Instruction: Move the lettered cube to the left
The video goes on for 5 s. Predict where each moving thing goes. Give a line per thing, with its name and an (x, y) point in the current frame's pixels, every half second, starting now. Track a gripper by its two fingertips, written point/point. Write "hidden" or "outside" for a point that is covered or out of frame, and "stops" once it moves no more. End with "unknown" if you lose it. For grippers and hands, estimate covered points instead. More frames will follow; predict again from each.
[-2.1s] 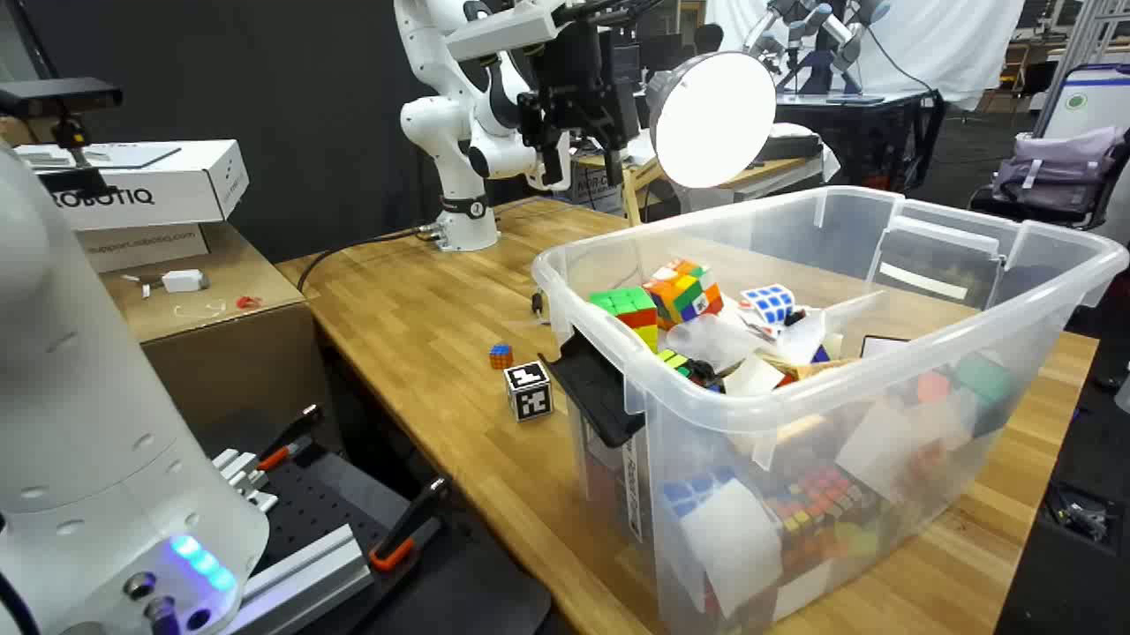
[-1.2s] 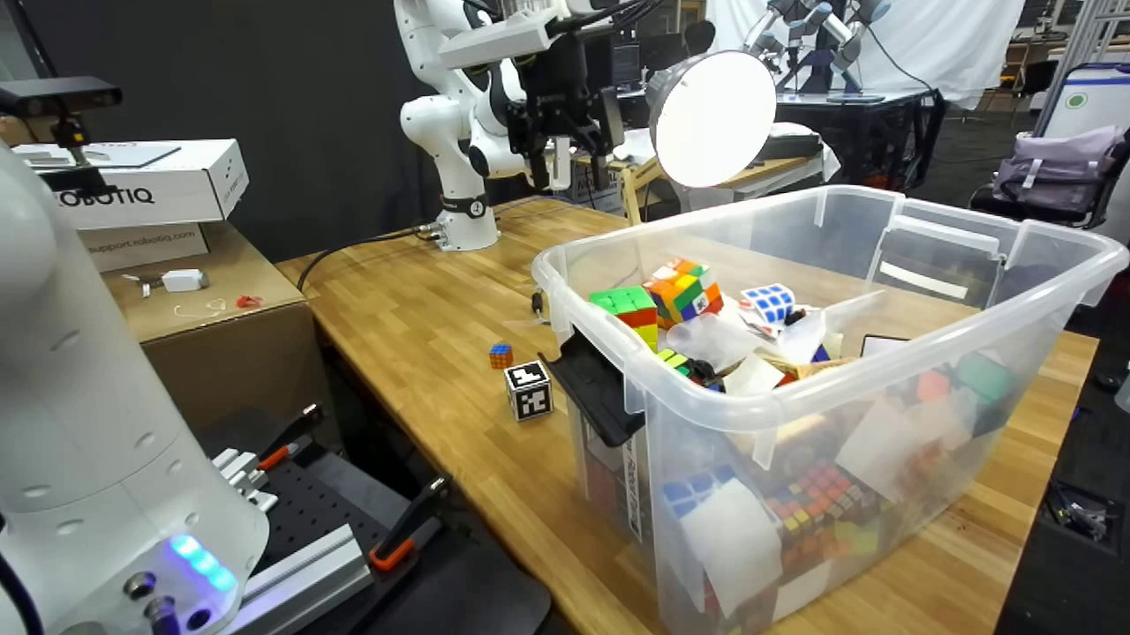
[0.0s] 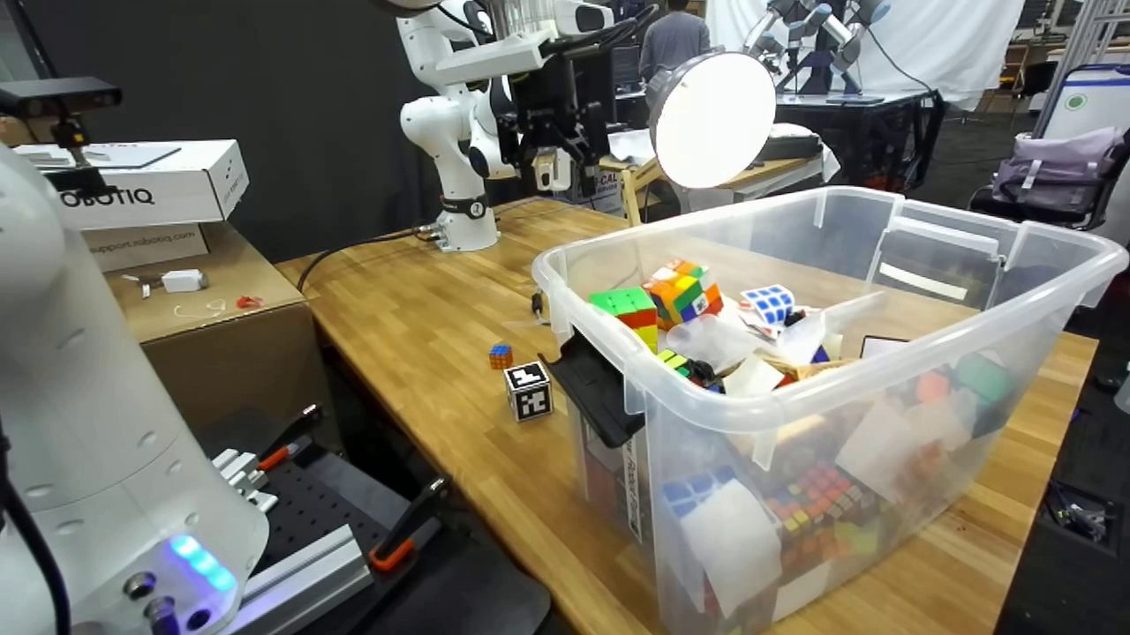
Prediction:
gripper: (589, 195)/(536, 196) (567, 221)/(525, 213) (568, 221)/(527, 213) (574, 249)/(530, 239) (585, 265)/(540, 256) (586, 267)/(542, 257) (584, 292)/(547, 277) (584, 294)/(547, 279) (586, 297)/(550, 282) (600, 315)/(567, 297) (593, 330)/(563, 310)

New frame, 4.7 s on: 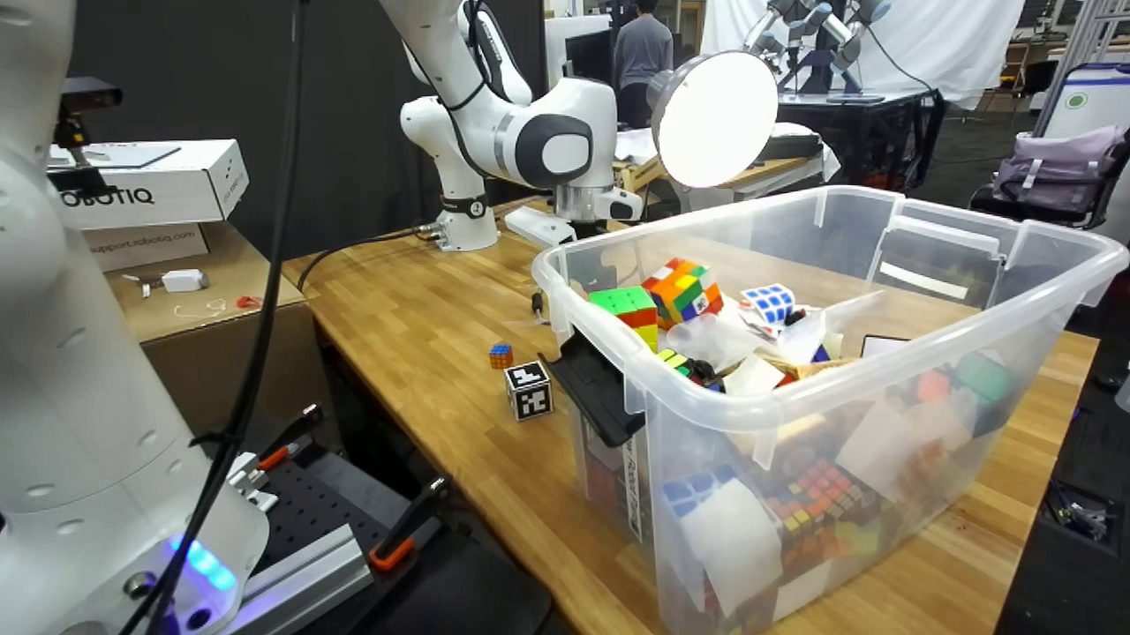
dark lettered Rubik's cube: hidden hidden hidden hidden (526, 295) (507, 283) (480, 267) (470, 261) (470, 261) (471, 265) (459, 262)
gripper: (596, 323)/(565, 304) (595, 336)/(565, 315) (596, 338)/(574, 323) (597, 330)/(578, 317) (551, 304)/(531, 292) (517, 272)/(494, 266) (483, 261)/(461, 254) (484, 258)/(461, 252) (481, 261)/(464, 249) stops

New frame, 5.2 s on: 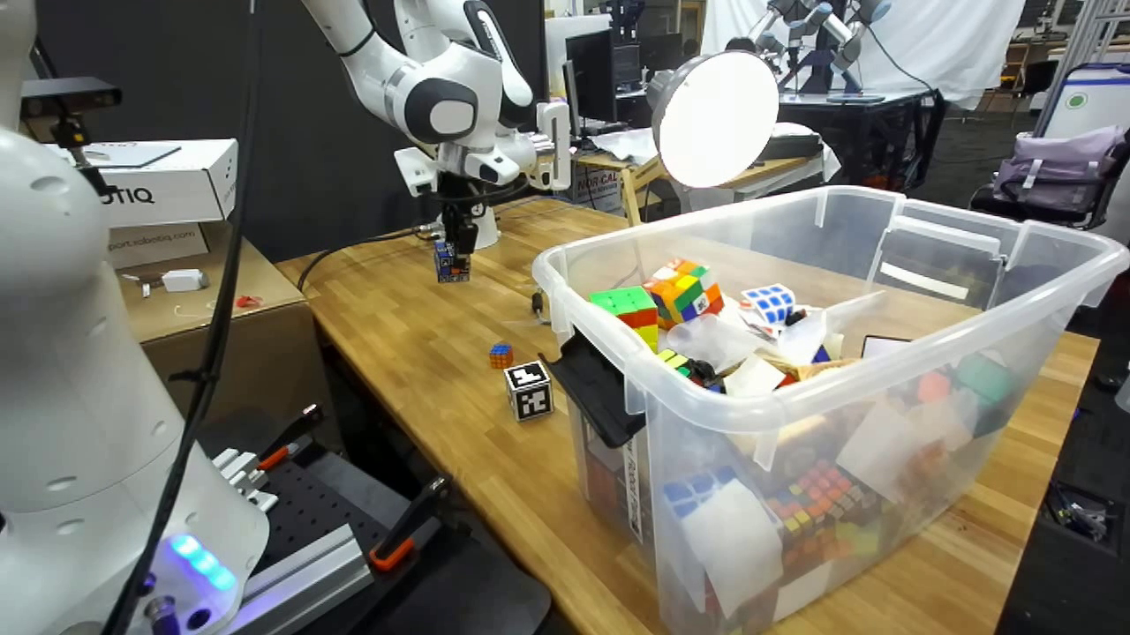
dark lettered Rubik's cube: (452, 261) (454, 280) (456, 300) (457, 317) stops
gripper: (460, 267)/(451, 252) (440, 275)/(436, 258) (445, 284)/(443, 268) (462, 322)/(460, 306) (458, 315)/(456, 300) (456, 312)/(452, 293) (448, 293)/(439, 269) (440, 278)/(425, 252) (395, 285)/(372, 253) (370, 278)/(346, 238) (369, 279)/(346, 239)

